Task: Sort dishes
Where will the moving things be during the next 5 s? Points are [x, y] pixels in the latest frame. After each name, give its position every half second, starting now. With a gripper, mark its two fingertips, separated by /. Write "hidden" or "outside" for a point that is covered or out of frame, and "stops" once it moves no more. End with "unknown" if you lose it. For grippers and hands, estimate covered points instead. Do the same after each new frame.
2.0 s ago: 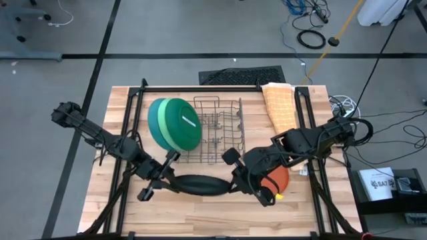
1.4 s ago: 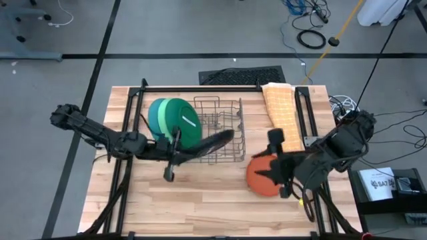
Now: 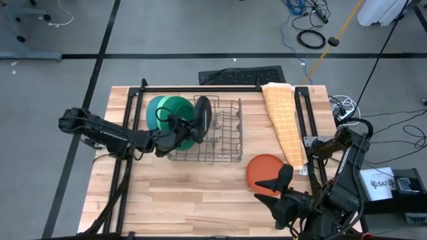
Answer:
black plate: [202, 118] [211, 123] [219, 128] [220, 129] [221, 129] [222, 129] [220, 127] [219, 124] [221, 122] [222, 119] [215, 116]
robot's left gripper: [202, 117]/[203, 118] [201, 116]/[203, 117] [211, 125]/[213, 128] [215, 144]/[214, 148] [217, 144]/[216, 147] [214, 139]/[211, 146] [213, 137]/[210, 145] [212, 138]/[211, 140] [209, 137]/[209, 137] [225, 133]/[225, 134] [216, 127]/[216, 127]
robot's right gripper: [254, 194]/[255, 183] [255, 194]/[255, 184] [255, 195]/[255, 184] [254, 195]/[254, 184] [253, 195]/[254, 184] [253, 195]/[254, 184] [254, 195]/[254, 185] [254, 196]/[254, 185] [254, 195]/[254, 184] [254, 197]/[255, 186] [260, 204]/[260, 193]

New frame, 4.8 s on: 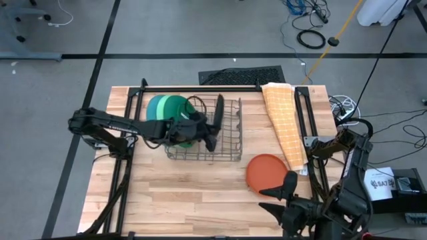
black plate: [218, 116] [209, 116] [208, 119] stops
robot's left gripper: [221, 129]/[221, 129] [214, 126]/[214, 126] [213, 129]/[213, 129] [211, 132]/[212, 132] [209, 128]/[211, 130] [207, 120]/[210, 122] [212, 125]/[214, 128] [205, 122]/[205, 122] [214, 127]/[215, 127] [215, 128]/[215, 129] [201, 122]/[201, 122]

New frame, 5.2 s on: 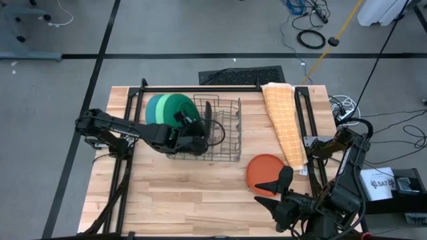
black plate: [208, 122] [208, 122] [208, 122] [208, 122] [208, 122] [208, 122] [208, 122] [208, 122] [206, 122] [199, 123] [198, 123]
orange plate: [268, 175] [268, 175] [268, 175] [267, 174] [266, 173] [265, 172] [250, 158] [231, 142] [213, 127] [202, 126] [201, 132]
robot's left gripper: [202, 123]/[202, 124] [206, 140]/[206, 141] [196, 151]/[196, 151] [192, 152]/[192, 153] [192, 152]/[192, 152] [192, 152]/[192, 152] [192, 151]/[193, 152] [192, 151]/[193, 152] [192, 151]/[193, 152] [192, 151]/[192, 152] [189, 147]/[190, 148]
robot's right gripper: [254, 197]/[255, 186] [255, 197]/[255, 185] [257, 203]/[259, 194] [260, 197]/[262, 189] [261, 192]/[263, 185] [261, 190]/[261, 189] [253, 210]/[253, 210] [224, 177]/[224, 177] [211, 144]/[211, 144] [199, 143]/[199, 143] [202, 148]/[202, 148]

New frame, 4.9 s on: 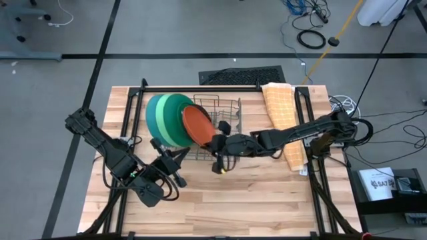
orange plate: [199, 127] [207, 145] [215, 155] [217, 161] [215, 165] [212, 166] [210, 161] [211, 142] [211, 123] [212, 117] [213, 118]
robot's left gripper: [190, 148]/[191, 148] [174, 136]/[178, 141] [195, 150]/[197, 160] [200, 154]/[200, 165] [202, 163]/[201, 171] [198, 181]/[197, 181] [196, 182]/[196, 182] [212, 160]/[212, 161] [214, 132]/[214, 133] [211, 126]/[211, 126] [214, 125]/[214, 125]
robot's right gripper: [200, 146]/[200, 146] [222, 163]/[222, 163] [227, 171]/[227, 171] [231, 179]/[231, 179] [231, 181]/[231, 181] [228, 183]/[226, 179] [224, 181]/[218, 167] [236, 176]/[233, 161] [243, 201]/[239, 189] [244, 209]/[239, 199] [244, 209]/[239, 199]

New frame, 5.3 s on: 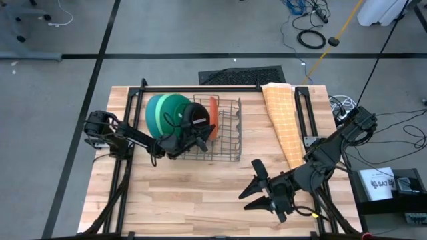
orange plate: [213, 119] [215, 119] [215, 119] [215, 119] [215, 119] [215, 119] [203, 123] stops
robot's left gripper: [214, 125]/[214, 125] [214, 125]/[215, 126] [213, 124]/[214, 125] [212, 125]/[213, 126] [208, 128]/[208, 131] [197, 140]/[197, 143] [184, 141]/[184, 144] [170, 138]/[171, 141] [165, 139]/[165, 140] [165, 149]/[165, 149] [163, 152]/[163, 152]
robot's right gripper: [244, 209]/[239, 199] [243, 206]/[238, 196] [219, 169]/[218, 159] [220, 149]/[221, 140] [222, 140]/[224, 132] [224, 118]/[225, 117] [214, 117]/[214, 117] [211, 122]/[211, 122] [218, 131]/[218, 131] [257, 136]/[257, 136] [265, 141]/[265, 141]

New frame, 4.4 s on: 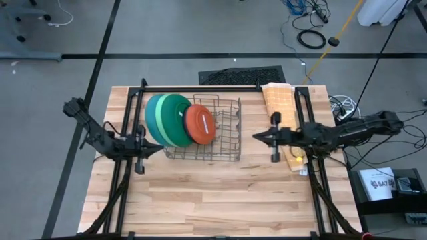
robot's left gripper: [164, 148]/[164, 148] [164, 152]/[164, 152] [164, 160]/[164, 160] [165, 159]/[165, 159] [169, 147]/[169, 147] [170, 136]/[170, 136] stops
robot's right gripper: [250, 136]/[250, 136] [265, 139]/[265, 139] [267, 143]/[267, 143] [267, 143]/[267, 143] [267, 143]/[267, 143] [266, 143]/[266, 143] [265, 143]/[265, 143] [265, 144]/[265, 144] [271, 147]/[271, 147] stops

